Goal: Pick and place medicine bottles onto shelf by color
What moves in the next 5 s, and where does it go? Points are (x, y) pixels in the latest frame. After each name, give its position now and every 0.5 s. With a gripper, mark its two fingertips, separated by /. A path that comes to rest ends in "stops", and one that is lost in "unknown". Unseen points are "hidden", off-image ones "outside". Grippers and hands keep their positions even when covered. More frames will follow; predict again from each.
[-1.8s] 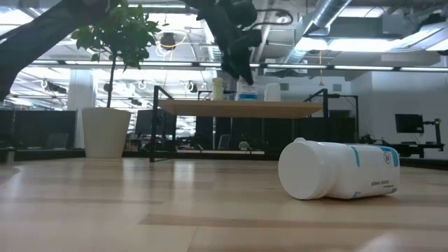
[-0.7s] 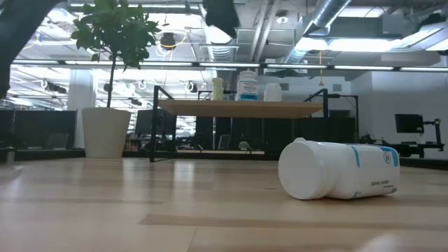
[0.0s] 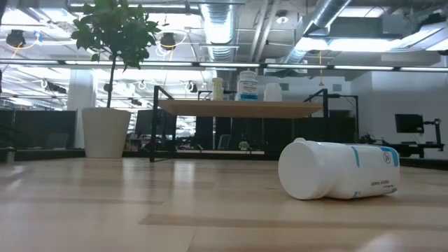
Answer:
white melatonin bottle with blue label: (339, 169) (339, 169) (339, 169) (339, 169) (340, 169) (345, 166) (349, 168) (354, 171) (363, 171) (389, 150) (370, 154)
robot's left gripper: outside (182, 6)/outside (234, 112)/(228, 93) (252, 169)/(255, 162) (282, 143)/(292, 129) (269, 157)/(278, 157) (319, 97)/(335, 87) (286, 134)/(292, 130) (303, 183)/(318, 194) (352, 113)/(377, 114) (356, 93)/(379, 93)
robot's right gripper: outside outside outside/(416, 105) (363, 137)/(350, 136) (361, 140)/(349, 140) (363, 140)/(350, 140) (363, 139)/(350, 139) (374, 141)/(360, 141) (372, 143)/(359, 143) (401, 141)/(385, 142) (408, 138)/(390, 139)

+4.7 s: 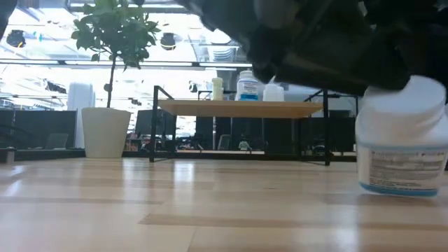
white melatonin bottle with blue label: (402, 137) (348, 165) (294, 193) (298, 190) (298, 183) (299, 183) (303, 182) (311, 180) (300, 175) (283, 168) (267, 164)
robot's left gripper: (361, 96)/(388, 93) (355, 95)/(377, 95) (234, 103)/(229, 104) (116, 90)/(19, 62) outside (129, 218)/outside (236, 203)/(200, 229) (177, 118)/(153, 119) (90, 44)/(54, 32) (109, 7)/outside (112, 9)/outside
robot's right gripper: (401, 139)/(385, 139) (410, 141)/(393, 141) (442, 122)/(417, 125) outside outside outside (357, 168)/(345, 166) (392, 35)/(384, 42) (373, 82)/(359, 94) (312, 174)/(308, 170) (291, 163)/(290, 157)

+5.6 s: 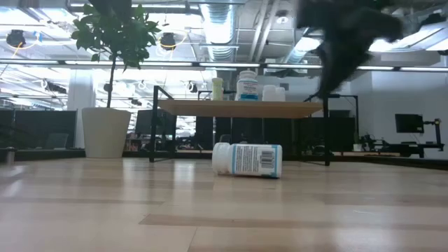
white melatonin bottle with blue label: (247, 160) (247, 160) (246, 160) (241, 158) (241, 155) (258, 149) (256, 152) (248, 157) stops
robot's left gripper: (127, 24)/(109, 18) (168, 64)/(156, 57) (187, 131)/(180, 132) (205, 152)/(198, 155) (214, 163)/(207, 166) (239, 138)/(234, 140) (264, 104)/(262, 105) (237, 113)/(232, 115) (187, 100)/(177, 99) (142, 55)/(134, 52) (141, 38)/(135, 33)
robot's right gripper: (320, 96)/(318, 96) (329, 96)/(327, 101) (311, 114)/(304, 120) (279, 143)/(275, 144) (260, 152)/(258, 150) (272, 153)/(267, 151) (277, 155)/(271, 154) (259, 144)/(258, 146) (253, 141)/(254, 143) (247, 108)/(247, 114) (211, 70)/(215, 84)

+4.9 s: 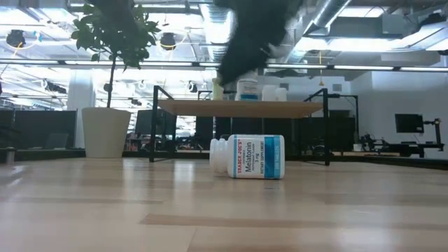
white melatonin bottle with blue label: (248, 157) (248, 157) (247, 157) (247, 157) (242, 150) (235, 138) (287, 25) (276, 30) (262, 46) (250, 70) (251, 77)
robot's left gripper: (140, 36)/(134, 31) (141, 51)/(134, 48) (146, 60)/(138, 58) (145, 60)/(137, 58) (145, 60)/(137, 57) (145, 60)/(137, 57) (146, 59)/(138, 57) (146, 59)/(138, 57) (147, 59)/(139, 57) (150, 57)/(142, 55) (150, 57)/(142, 55)
robot's right gripper: (223, 78)/(226, 91) (243, 113)/(239, 117) (246, 133)/(242, 131) (241, 155)/(239, 152) (244, 160)/(240, 155) (229, 143)/(231, 140) (274, 32)/(278, 32) (280, 29)/(288, 30) (257, 43)/(262, 46) (244, 62)/(250, 65) (246, 70)/(252, 72)

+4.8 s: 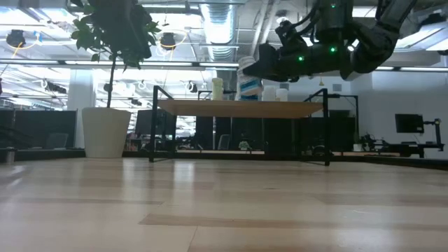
white melatonin bottle with blue label: (250, 76) (252, 79) (252, 82) (250, 83) (249, 84) stops
robot's left gripper: (150, 57)/(142, 55) (151, 56)/(144, 53) (152, 56)/(144, 53) (152, 56)/(144, 53) (151, 56)/(144, 53) (153, 55)/(147, 52) (156, 53)/(150, 50) (155, 50)/(148, 47) (126, 25)/(117, 16) (130, 52)/(121, 43) (118, 64)/(107, 56)
robot's right gripper: (245, 69)/(251, 70) (247, 72)/(253, 73) (246, 76)/(254, 77) (245, 75)/(255, 77) (243, 50)/(253, 52) (253, 71)/(258, 75) (247, 81)/(253, 82) (253, 46)/(258, 51) (345, 20)/(339, 28) (380, 41)/(379, 41) (375, 47)/(375, 48)

